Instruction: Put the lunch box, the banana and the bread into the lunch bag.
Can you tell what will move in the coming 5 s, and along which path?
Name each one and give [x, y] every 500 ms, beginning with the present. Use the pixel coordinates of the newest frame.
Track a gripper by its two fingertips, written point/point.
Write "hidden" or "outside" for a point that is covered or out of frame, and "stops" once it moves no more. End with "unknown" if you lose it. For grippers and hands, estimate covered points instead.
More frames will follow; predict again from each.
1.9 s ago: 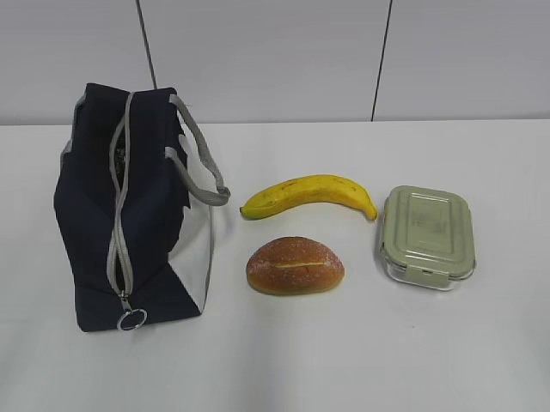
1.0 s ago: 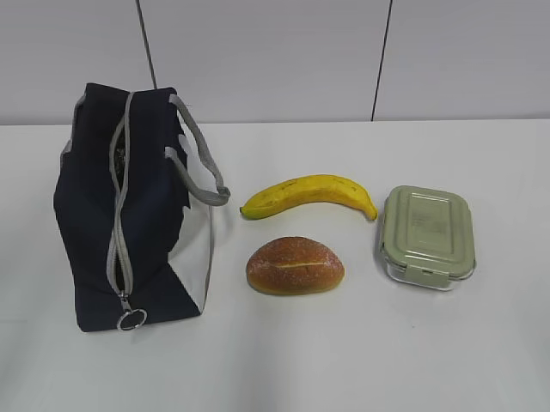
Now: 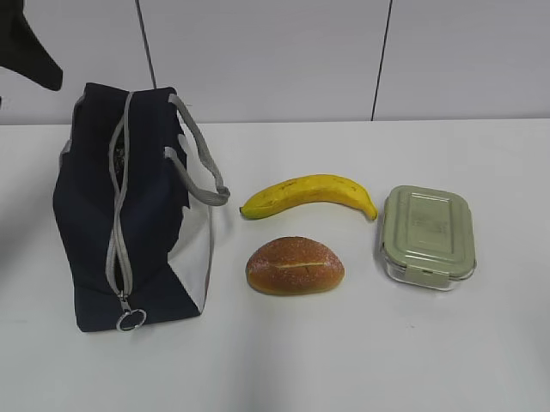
robot's left gripper: [5, 103]/[53, 83] [59, 142]/[92, 127] [79, 150]/[95, 143] [109, 135]/[109, 134] stops
robot's right gripper: outside outside outside outside outside outside outside outside [459, 217]/[497, 222] [463, 216]/[492, 228] [465, 222]/[491, 242]

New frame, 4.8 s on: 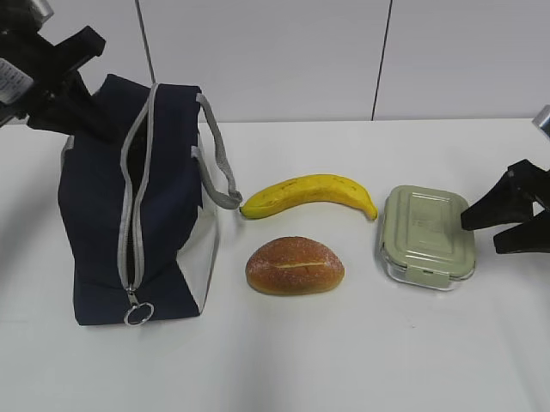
navy lunch bag: [142, 202] [142, 202] [142, 202] [142, 202] [142, 202] [142, 202] [143, 201] [145, 200] [146, 199] [155, 192] [160, 188]
green-lidded lunch box: [427, 237] [427, 237] [427, 237] [427, 237] [427, 237] [426, 238] [425, 239] [426, 234] [433, 204] [384, 149] [309, 90]
robot's left gripper: [112, 137]/[112, 137] [112, 137]/[112, 137] [112, 137]/[112, 137] [112, 137]/[112, 137] [112, 138]/[112, 138] [112, 138]/[112, 138] [115, 136]/[115, 136] [116, 135]/[116, 135] [117, 133]/[117, 133] [124, 126]/[124, 125] [131, 117]/[131, 117]
robot's right gripper: [461, 229]/[489, 247] [458, 229]/[476, 252] [452, 228]/[468, 251] [443, 229]/[460, 251] [440, 234]/[457, 256] [440, 233]/[452, 250] [440, 233]/[451, 250] [439, 230]/[451, 248] [447, 198]/[458, 216] [416, 151]/[430, 171] [326, 58]/[343, 84]

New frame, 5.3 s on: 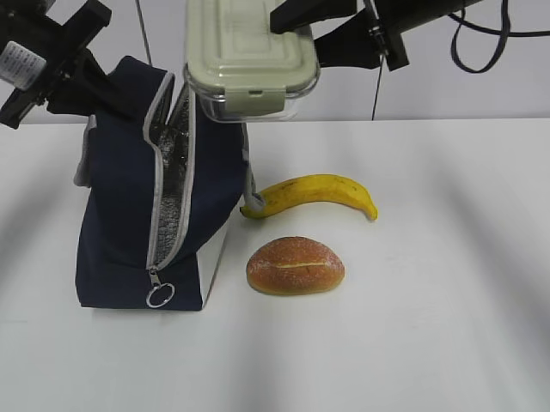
navy lunch bag: [161, 186] [164, 187] [167, 187] [166, 188] [165, 191] [163, 195] [156, 199] [149, 202] stops
green-lidded lunch box: [251, 56] [214, 136] [214, 152] [187, 171] [172, 198] [169, 205] [161, 215] [154, 219] stops
robot's left gripper: [132, 115]/[133, 115] [133, 116]/[133, 116] [134, 116]/[134, 116] [134, 117]/[134, 116] [131, 124]/[131, 124] [127, 128]/[127, 128] [123, 133]/[123, 133] [119, 140]/[119, 140] stops
robot's right gripper: [275, 31]/[294, 60] [233, 115]/[255, 136] [219, 126]/[247, 136] [171, 161]/[202, 166] [141, 200]/[173, 204] [147, 183]/[189, 189] [226, 106]/[266, 98] [314, 153]/[342, 127] [341, 176]/[354, 145] [321, 176]/[325, 143] [322, 186]/[330, 159]

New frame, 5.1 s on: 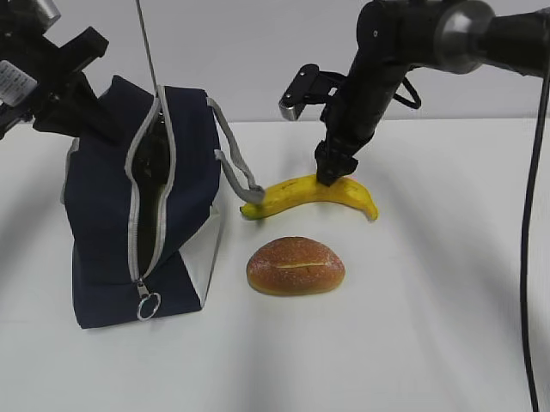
navy lunch bag: [146, 203] [146, 203] [146, 203] [146, 203] [150, 200] [156, 196] [161, 195] stops
green-lidded lunch box: [152, 221] [152, 221] [152, 221] [152, 221] [156, 219] [161, 217] [164, 217] stops
yellow banana: [309, 194] [309, 194] [309, 192] [310, 177] [346, 90] [344, 37] [290, 106] [237, 176] [198, 171] [184, 181] [182, 194]
robot's left gripper: [119, 139]/[119, 139] [119, 139]/[119, 139] [119, 138]/[119, 138] [119, 137]/[119, 137] [121, 136]/[121, 136] [125, 126]/[125, 126] [125, 125]/[125, 124] [125, 125]/[126, 125] [125, 127]/[125, 127] stops
robot's right gripper: [324, 181]/[333, 154] [323, 187]/[333, 162] [324, 198]/[330, 180] [330, 184]/[335, 170] [384, 88]/[397, 76] [355, 47]/[376, 52] [264, 96]/[288, 108] [240, 202]/[265, 209] [182, 180]/[210, 187] [169, 185]/[198, 186] [169, 180]/[217, 167]

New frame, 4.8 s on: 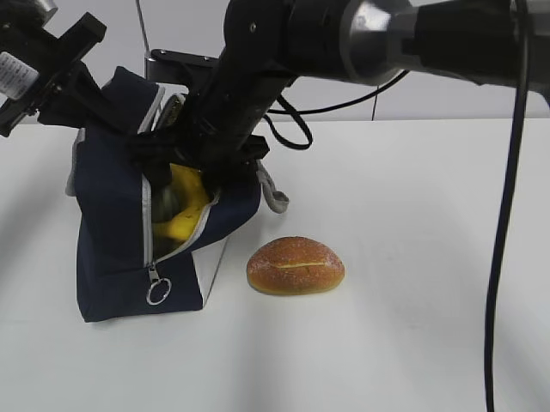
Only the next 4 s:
brown bread roll: [295, 266] [295, 266] [295, 266] [295, 266] [295, 266] [294, 265] [292, 265] [308, 259] [329, 250]
robot's right gripper: [147, 192]/[200, 185] [202, 167]/[243, 147] [300, 207]/[327, 175] [316, 238]/[333, 200] [306, 258]/[317, 214] [295, 283]/[299, 239] [292, 287]/[294, 248] [292, 285]/[293, 257] [355, 223]/[357, 193]

